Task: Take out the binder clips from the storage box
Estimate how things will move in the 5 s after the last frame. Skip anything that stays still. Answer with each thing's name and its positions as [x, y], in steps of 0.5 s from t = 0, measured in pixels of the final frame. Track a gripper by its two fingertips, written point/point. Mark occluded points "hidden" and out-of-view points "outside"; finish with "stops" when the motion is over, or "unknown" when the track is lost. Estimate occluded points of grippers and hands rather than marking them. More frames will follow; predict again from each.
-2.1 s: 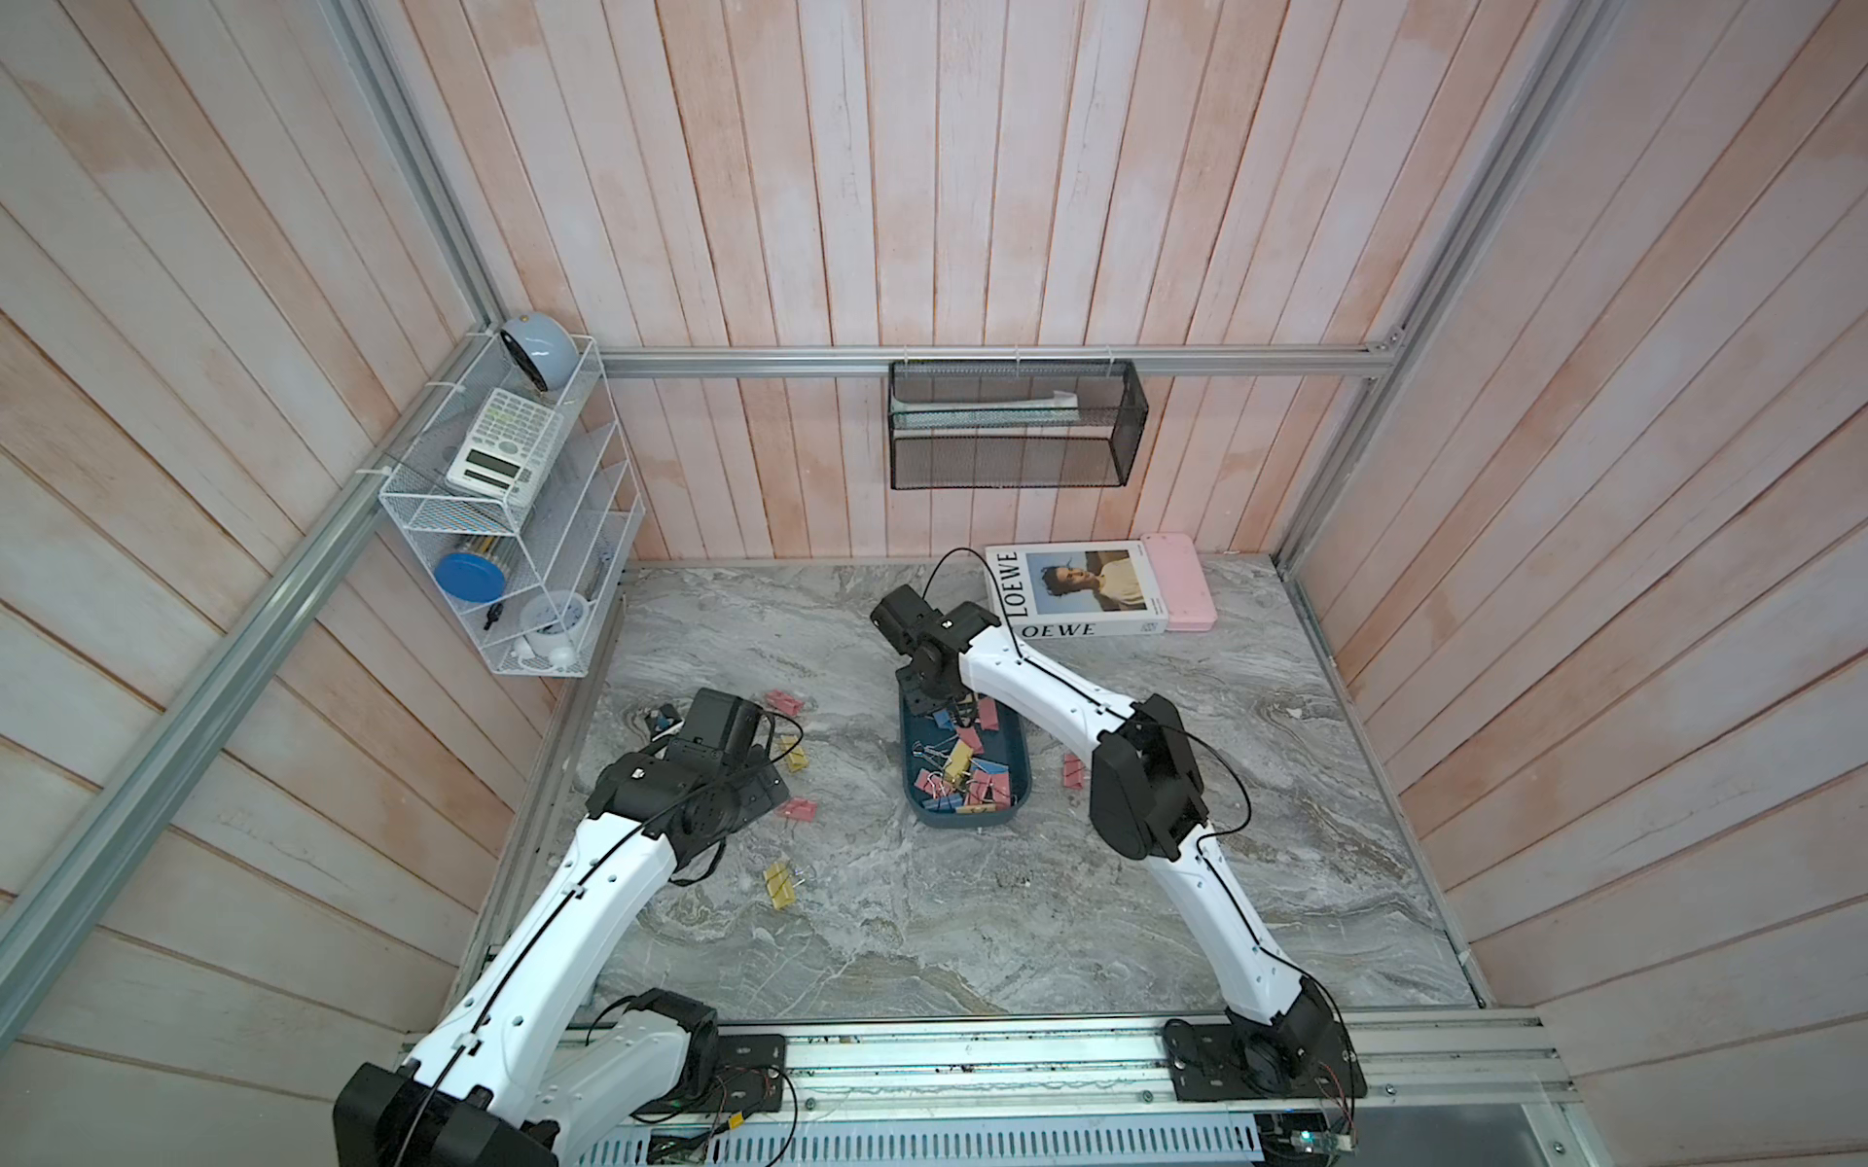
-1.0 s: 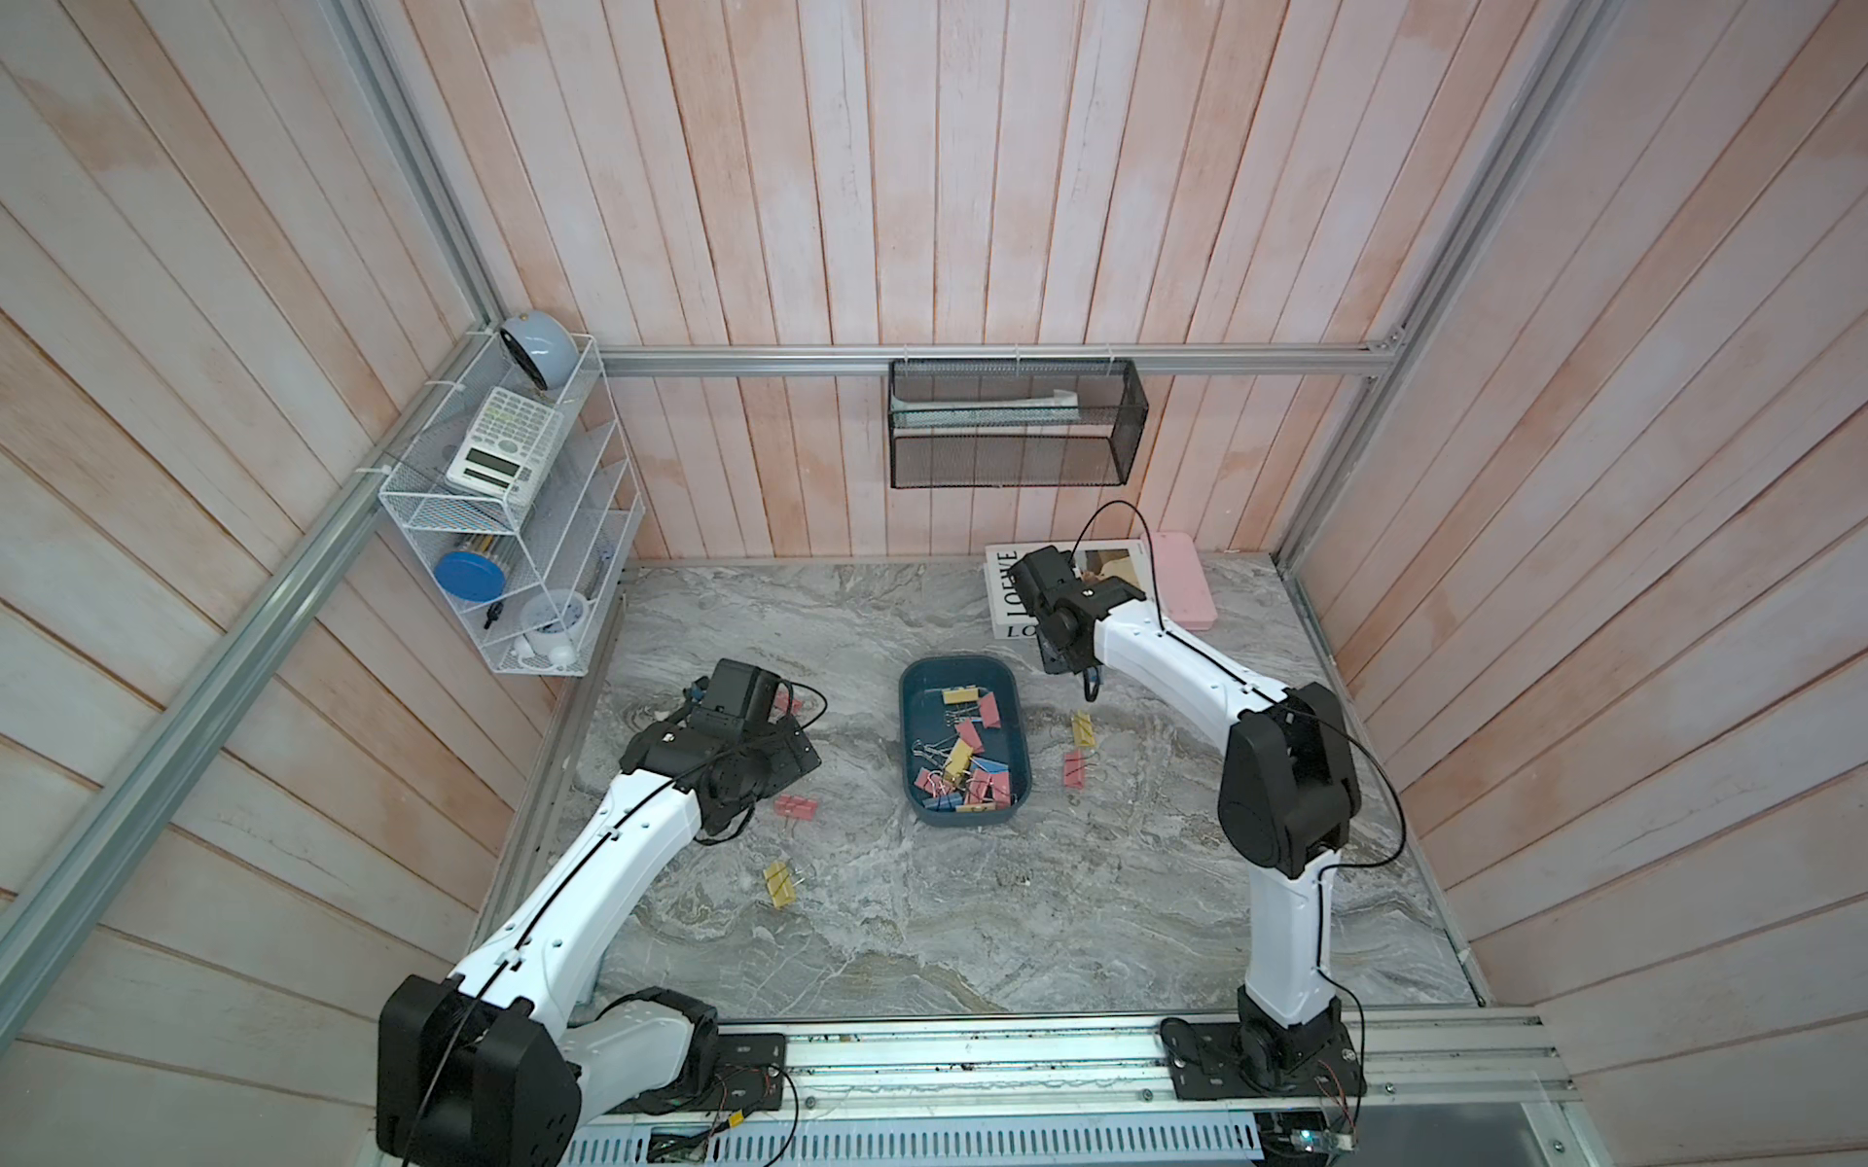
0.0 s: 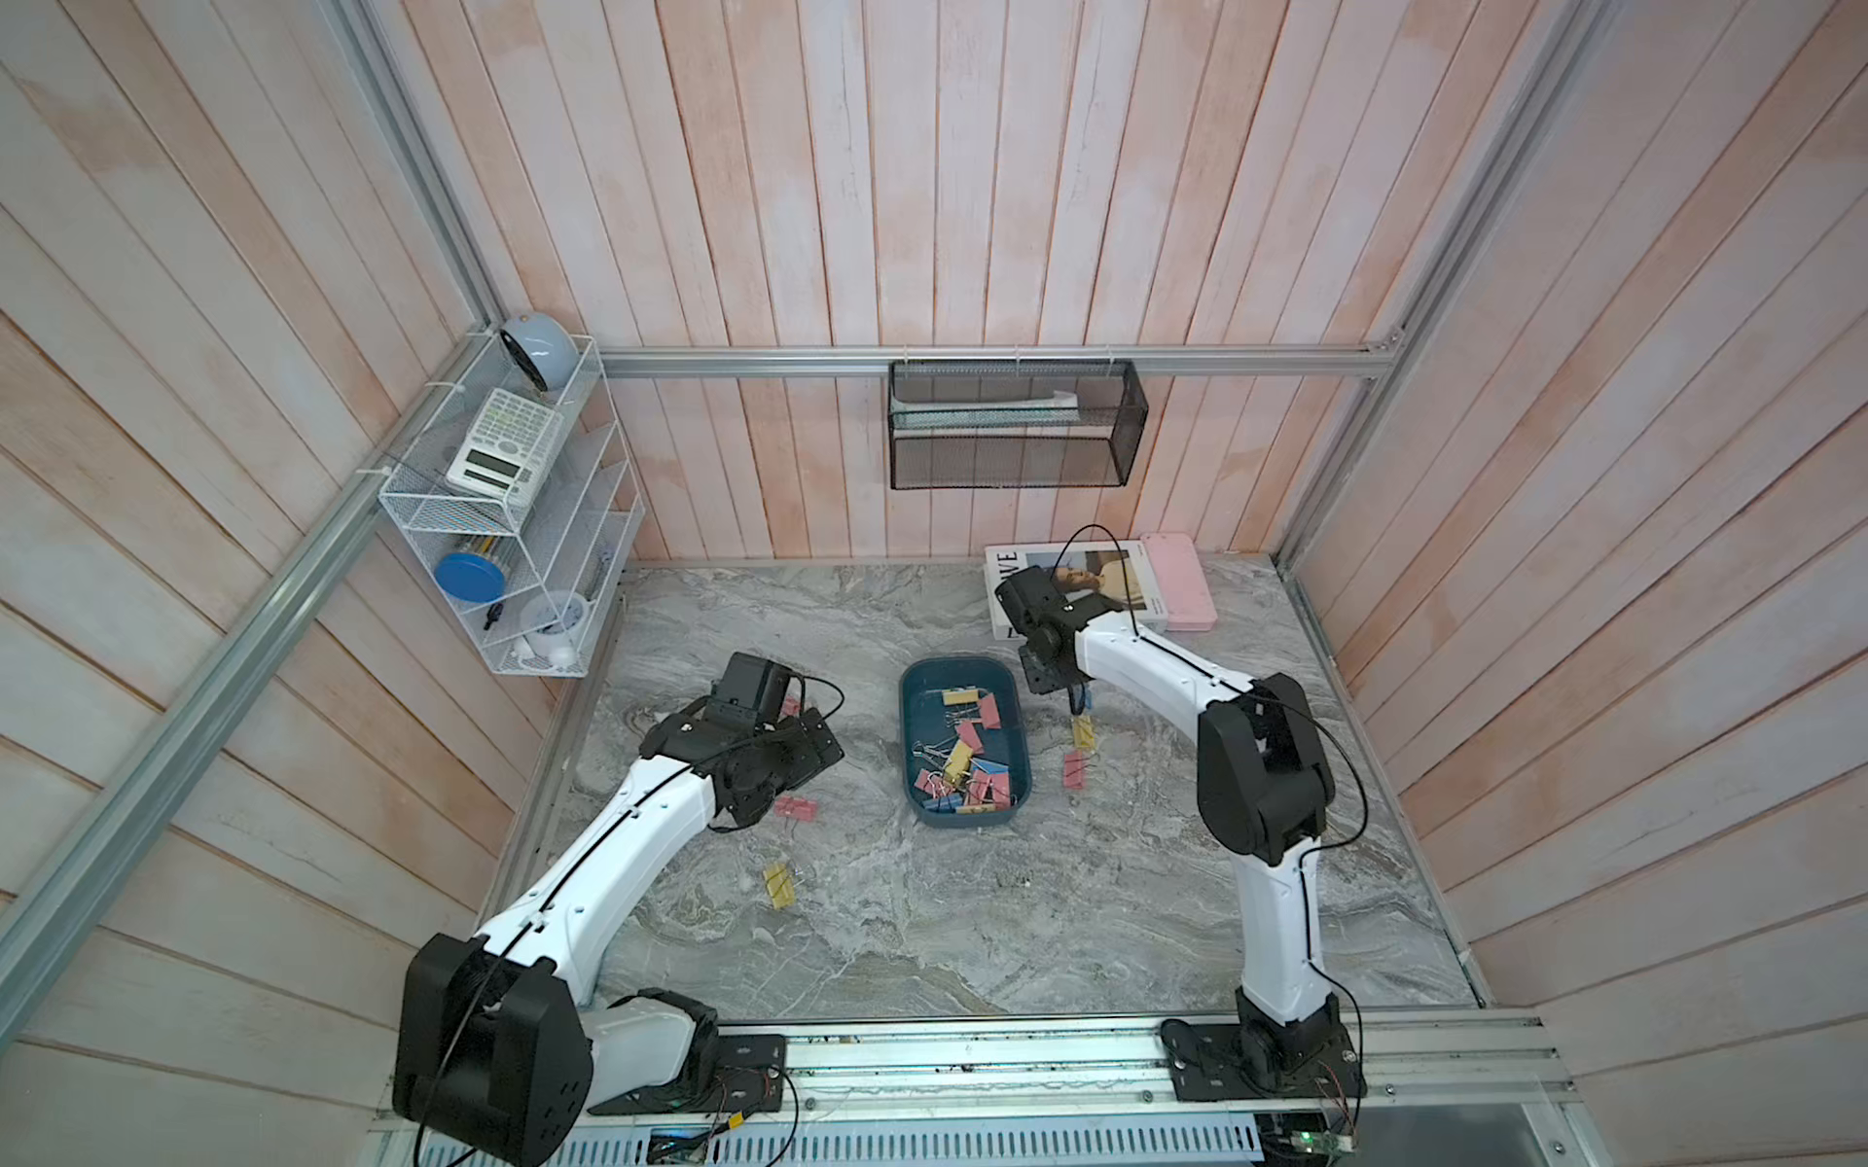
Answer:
yellow binder clip: [960, 694] hidden hidden hidden hidden hidden hidden hidden [1097, 829] stops
robot's left gripper: [771, 793]/[833, 748] [775, 784]/[837, 739] [769, 784]/[832, 739] [768, 785]/[831, 740] [776, 776]/[839, 735] [804, 732]/[864, 695] [806, 736]/[867, 699] [806, 745]/[864, 711] [889, 765]/[918, 758] [941, 772]/[960, 771] [959, 779]/[962, 779]
robot's right gripper: [1051, 671]/[1081, 662] [957, 702]/[976, 685] [951, 694]/[968, 678] [957, 683]/[959, 682] [995, 671]/[997, 670] [1100, 786]/[1102, 785] [1102, 826]/[1105, 825] [1083, 816]/[1109, 806] [1075, 757]/[1154, 746] [1087, 753]/[1167, 746] [1090, 751]/[1170, 744]

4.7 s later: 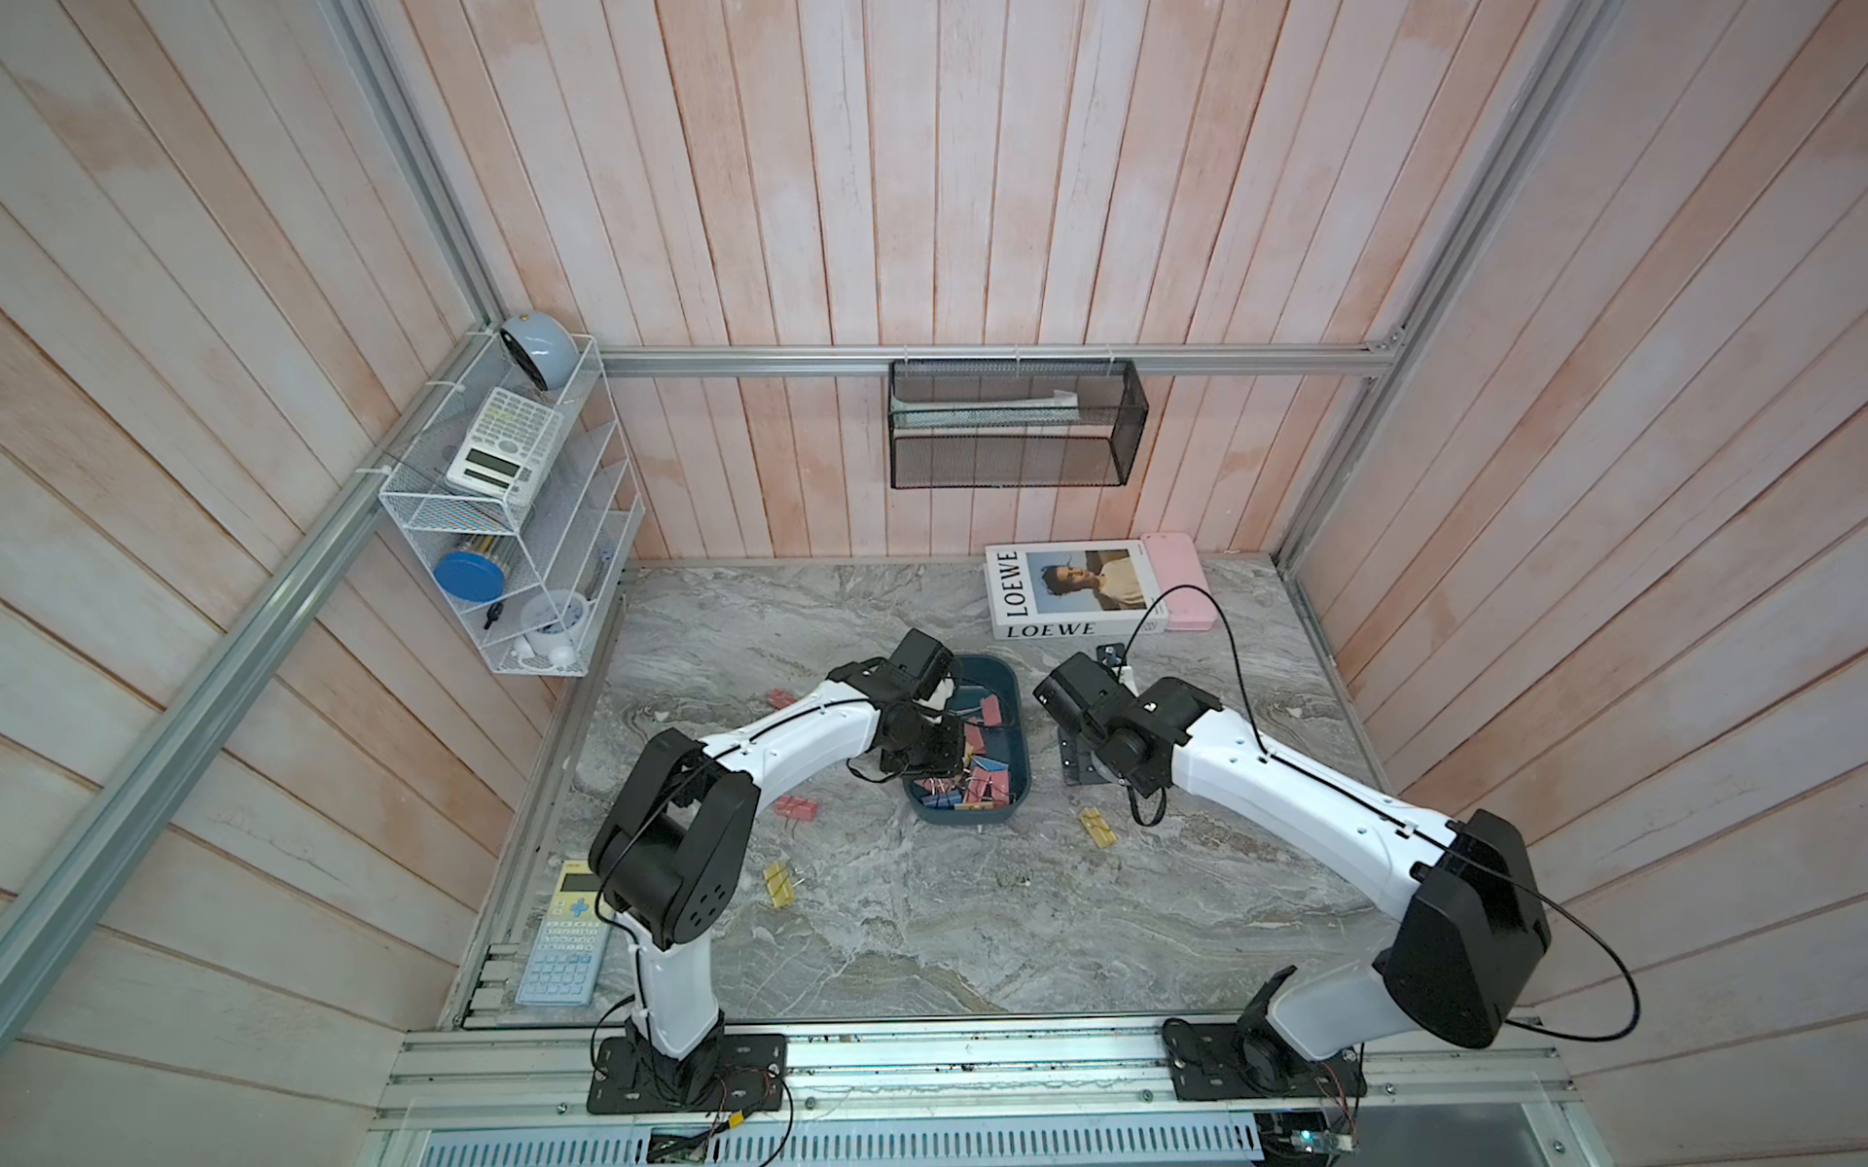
pink binder clip: [978, 788] [978, 785] hidden [902, 715] [818, 677] [789, 668] hidden hidden [791, 671] stops
robot's left gripper: [948, 771]/[963, 770] [962, 776]/[964, 776] [967, 743]/[969, 743] [887, 714]/[889, 713] [779, 668]/[781, 667] [774, 662]/[776, 660] [768, 678]/[791, 653] [869, 710]/[894, 698] [921, 786]/[948, 785] [933, 785]/[951, 786] [943, 779]/[945, 780]
robot's right gripper: [1088, 752]/[1167, 745] [1091, 750]/[1170, 743] [1088, 749]/[1167, 741] [1075, 729]/[1153, 720] [1061, 717]/[1138, 707] [1056, 709]/[1133, 697] [1047, 708]/[1122, 695] stops

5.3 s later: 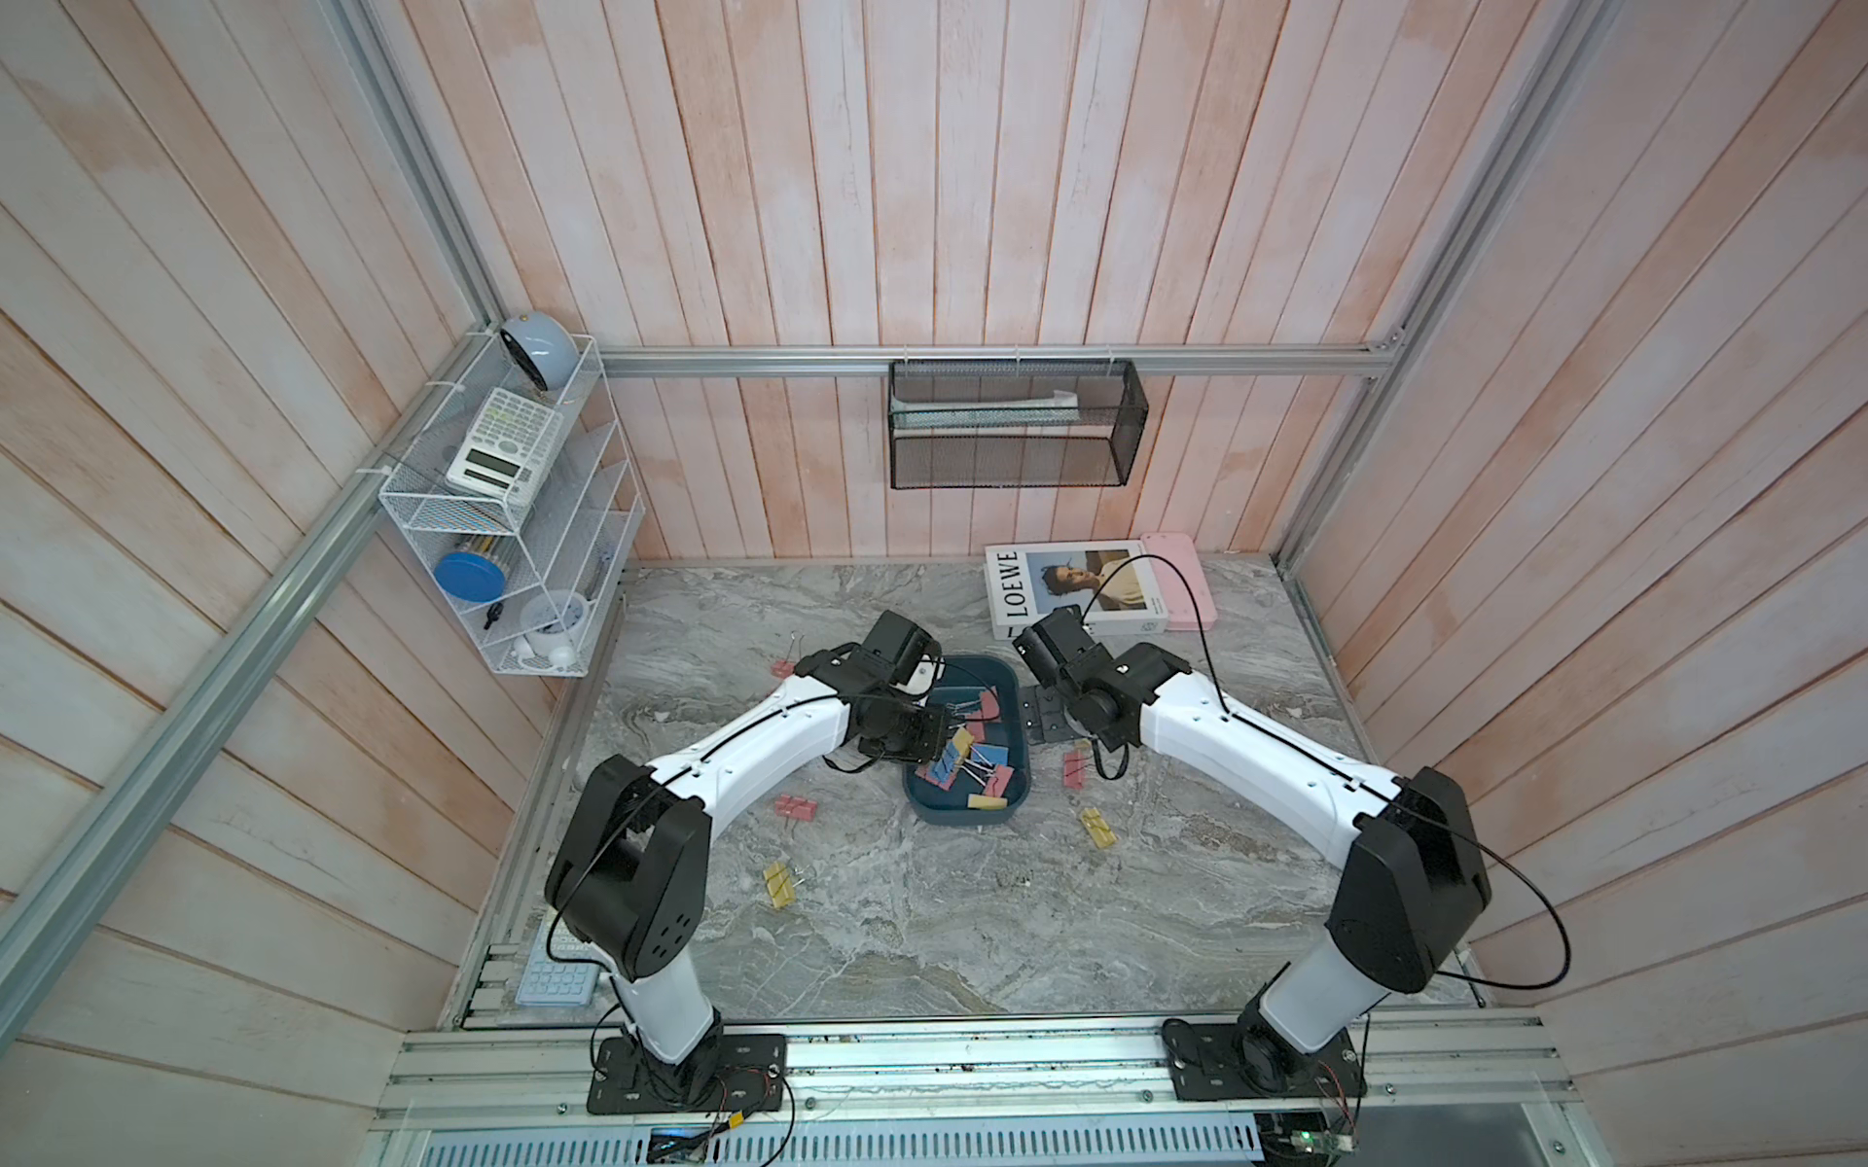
blue binder clip: hidden [860, 738] [781, 722] [736, 682] hidden hidden hidden hidden [733, 674] stops
robot's left gripper: [937, 751]/[939, 751] [859, 719]/[861, 718] [732, 741]/[734, 739] [711, 679]/[713, 677] [720, 661]/[725, 653] [734, 682]/[755, 655] [872, 712]/[896, 705] [924, 753]/[947, 753] [935, 747]/[958, 749] stops

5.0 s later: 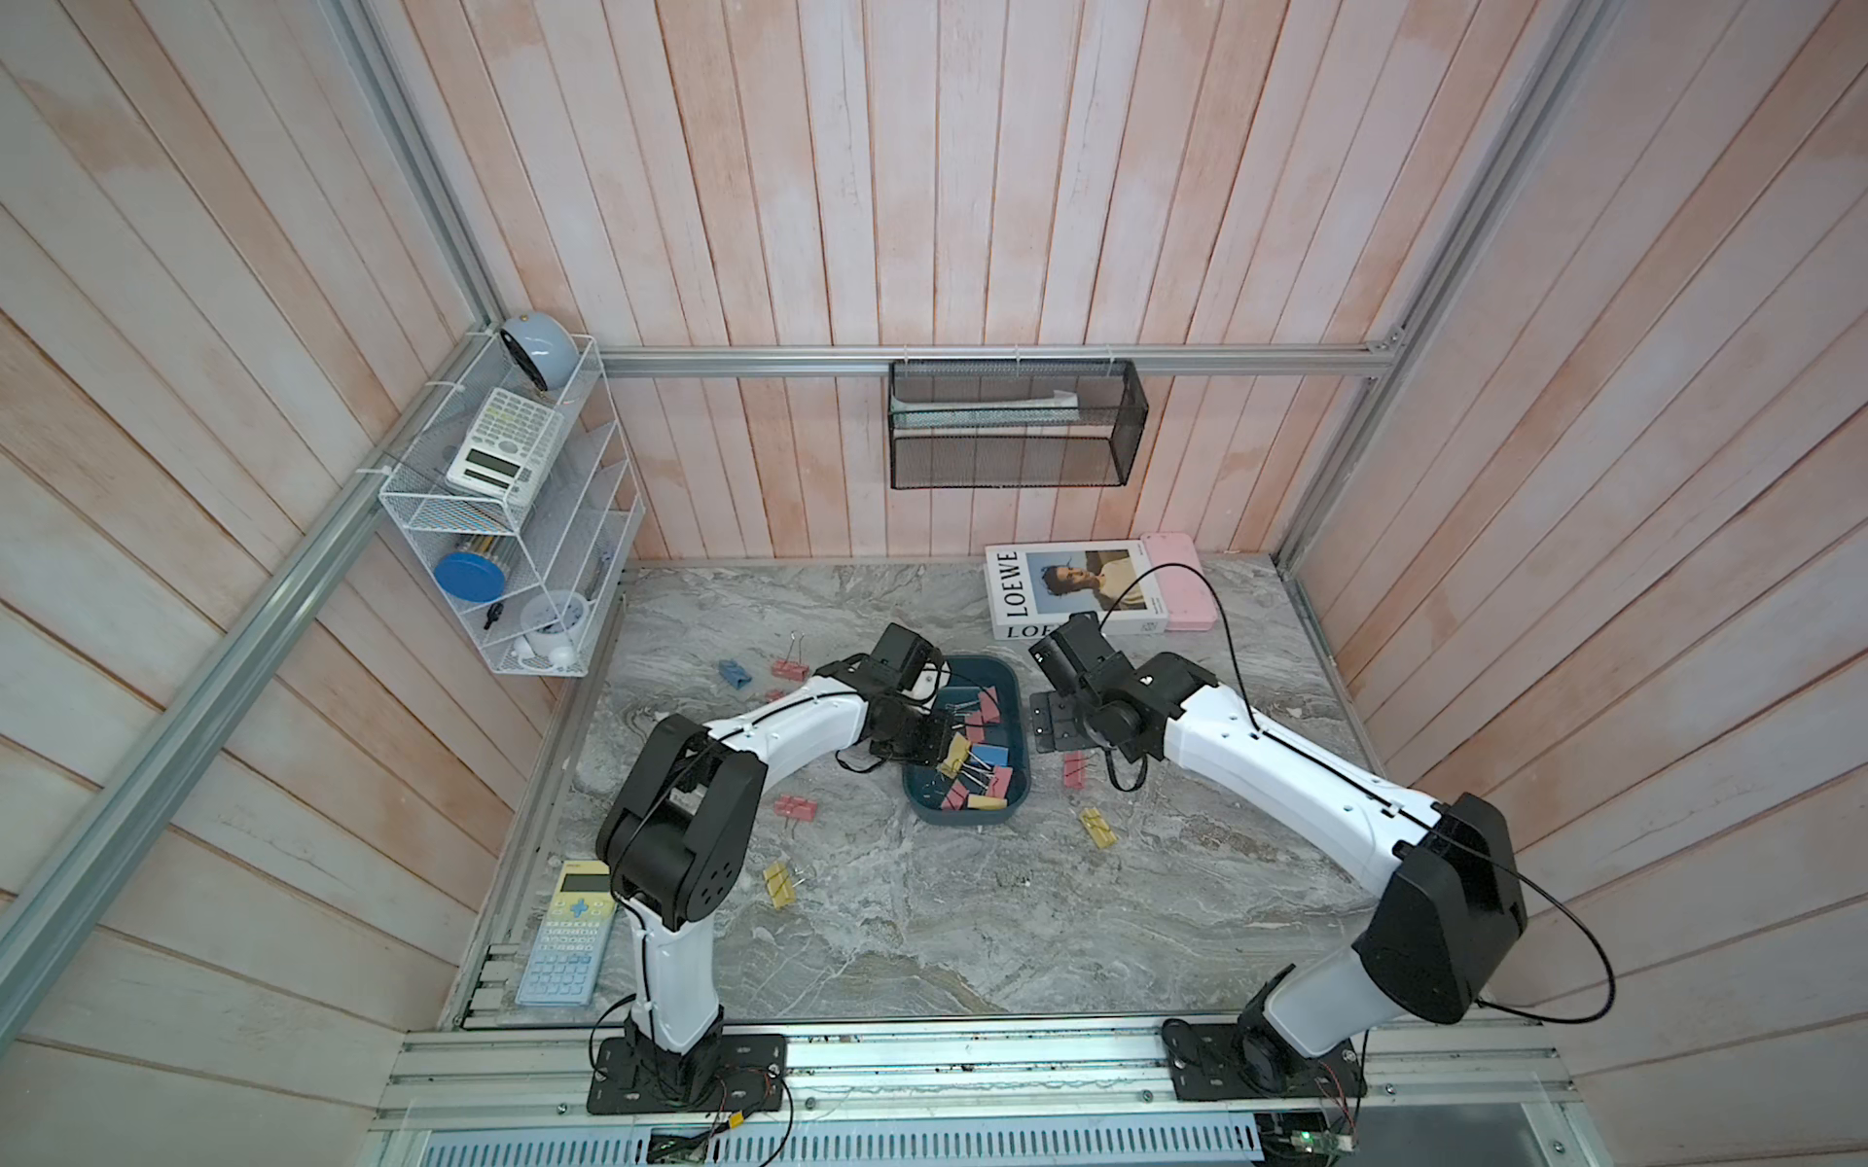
pink binder clip: hidden hidden hidden hidden [928, 744] [789, 717] [719, 723] stops
robot's left gripper: [943, 754]/[947, 754] [939, 732]/[943, 732] [933, 770]/[950, 770] [947, 782]/[949, 782] [926, 733]/[928, 733] [772, 699]/[775, 697] [698, 715]/[700, 713] [691, 728]/[710, 699] [671, 709]/[708, 656] [687, 714]/[725, 660] [692, 701]/[732, 648]
robot's right gripper: [1050, 720]/[1126, 711] [1048, 720]/[1124, 711] [1045, 719]/[1121, 710] [1045, 719]/[1121, 710] [1044, 719]/[1121, 710] [1017, 719]/[1090, 708] [990, 730]/[1061, 713] [981, 745]/[1018, 732] [980, 784]/[1003, 772] [986, 789]/[988, 788] [966, 774]/[986, 762]

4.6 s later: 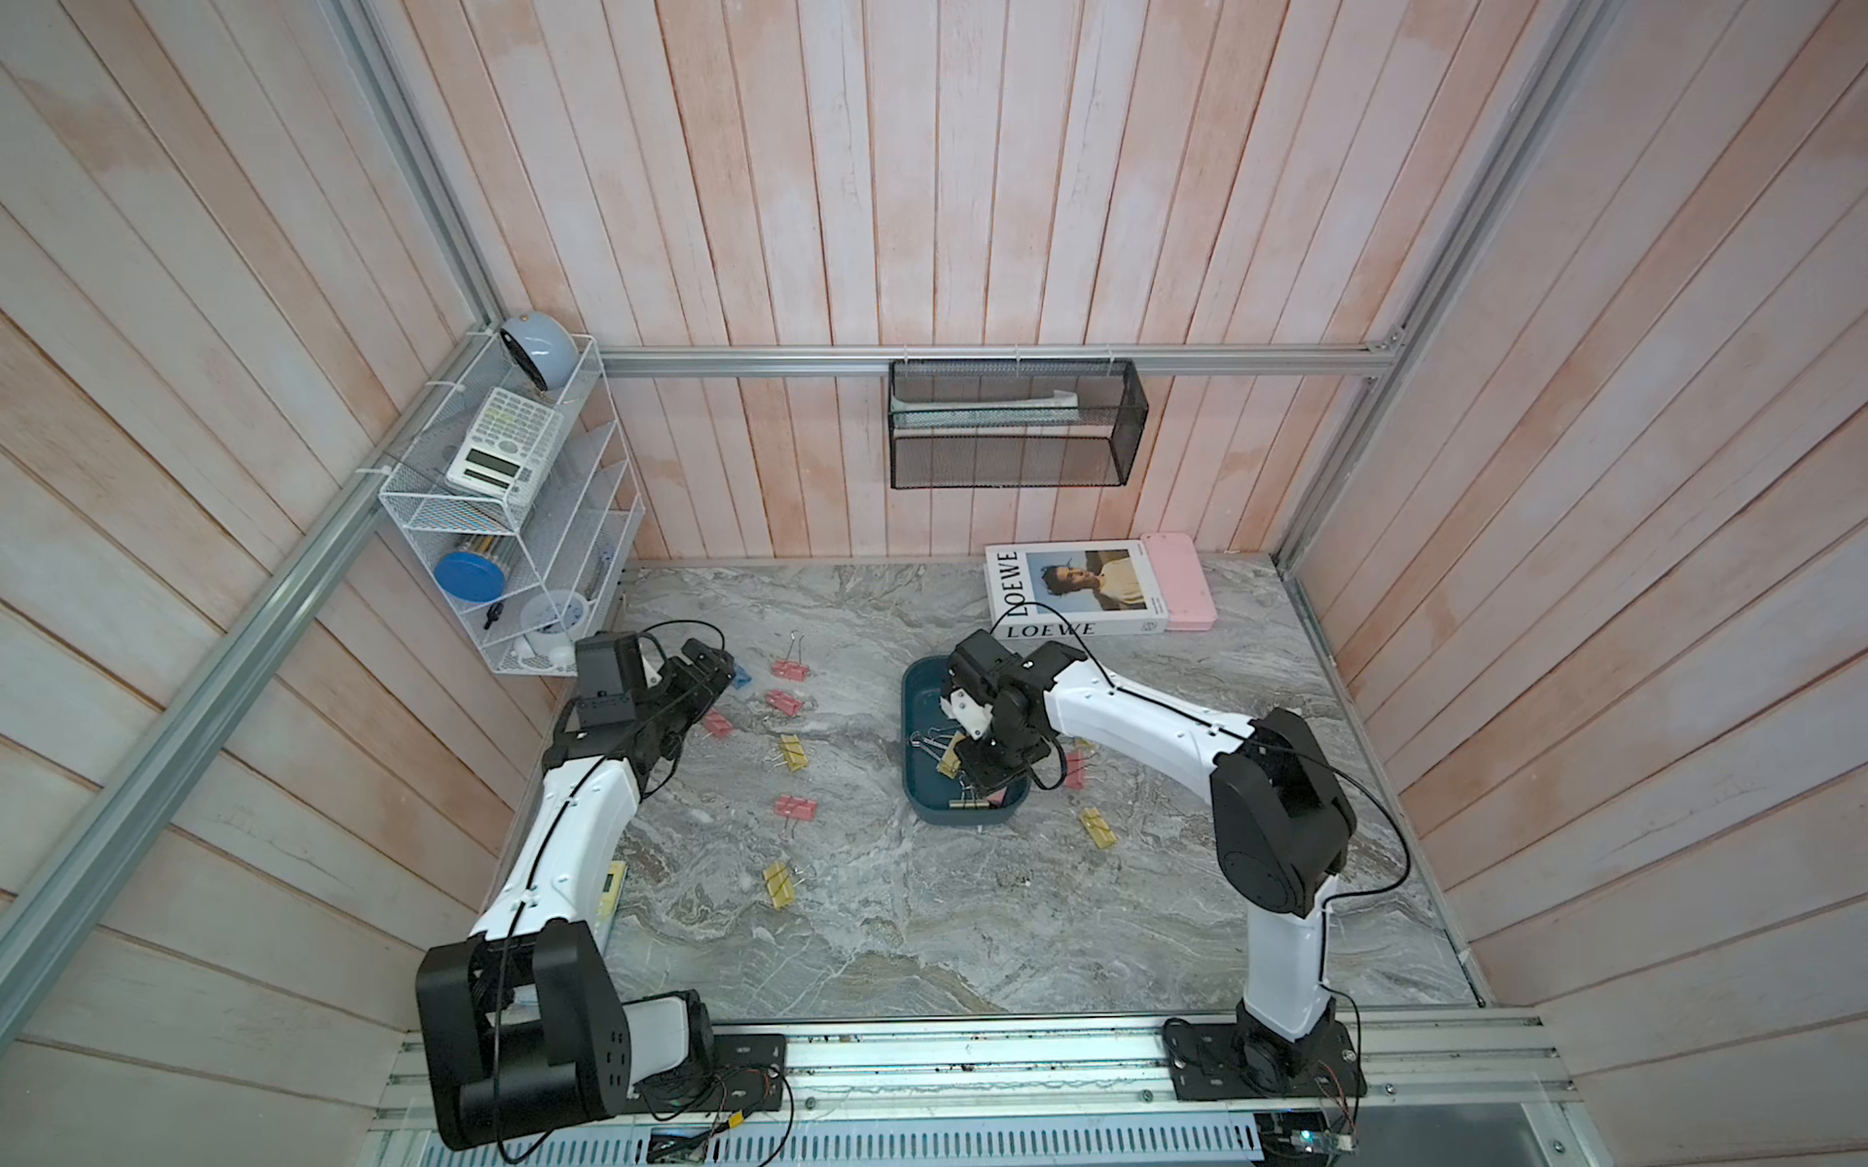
yellow binder clip: [986, 799] hidden hidden hidden hidden hidden [1107, 852] [1100, 881] stops
pink binder clip: hidden hidden hidden hidden hidden [998, 782] [998, 782] [998, 782] [998, 782] [980, 771] [945, 756]
robot's left gripper: [690, 711]/[729, 658] [692, 703]/[734, 650] [691, 707]/[735, 655] [690, 703]/[734, 651] [711, 689]/[756, 639] [800, 664]/[852, 626] [855, 662]/[909, 634] [890, 684]/[937, 671] [935, 745]/[960, 743] [950, 755]/[963, 754] [932, 710]/[949, 709]
robot's right gripper: [982, 784]/[984, 782] [958, 784]/[981, 768] [965, 801]/[981, 786] [970, 788]/[972, 787] [997, 710]/[1000, 709] [1123, 776]/[1126, 776] [1118, 870]/[1121, 871] [1099, 871]/[1128, 879] [1099, 795]/[1135, 802] stops

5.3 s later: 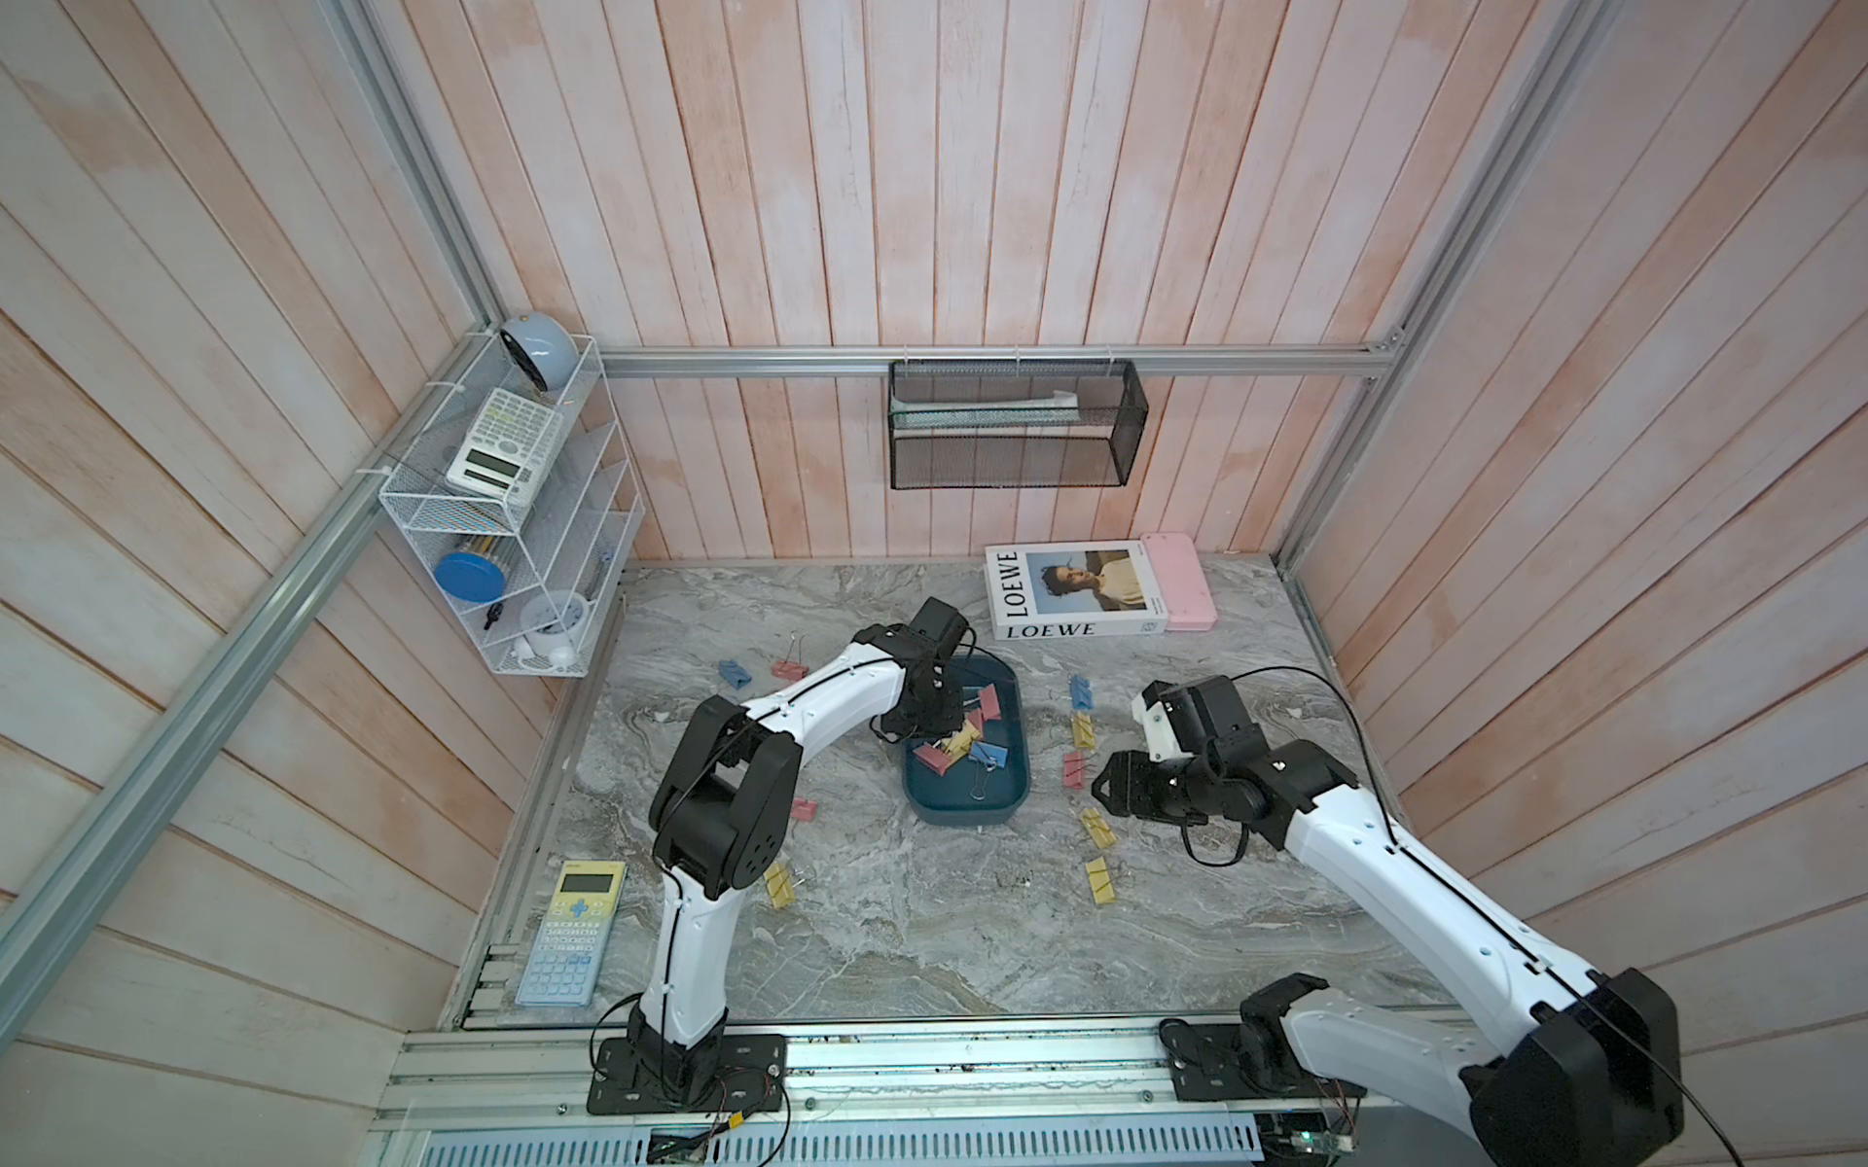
pink binder clip: [934, 756] [940, 759] [931, 744] [922, 729] [870, 736] [753, 775] [704, 802] stops
robot's left gripper: [928, 729]/[946, 728] [945, 737]/[964, 738] [950, 736]/[961, 737] [949, 732]/[951, 733] [899, 670]/[901, 670] [734, 741]/[737, 740] [698, 778]/[700, 777] [687, 777]/[712, 760] [667, 748]/[717, 709] [671, 746]/[721, 706] [720, 701]/[772, 666]
robot's right gripper: [1094, 788]/[1131, 795] [1093, 789]/[1130, 796] [1088, 788]/[1134, 796] [1077, 783]/[1144, 795] [1057, 766]/[1122, 775] [1000, 755]/[1063, 753] [968, 749]/[1030, 740] [963, 759]/[985, 752] [958, 763]/[974, 755] [964, 760]/[966, 759] [1013, 728]/[1015, 727]

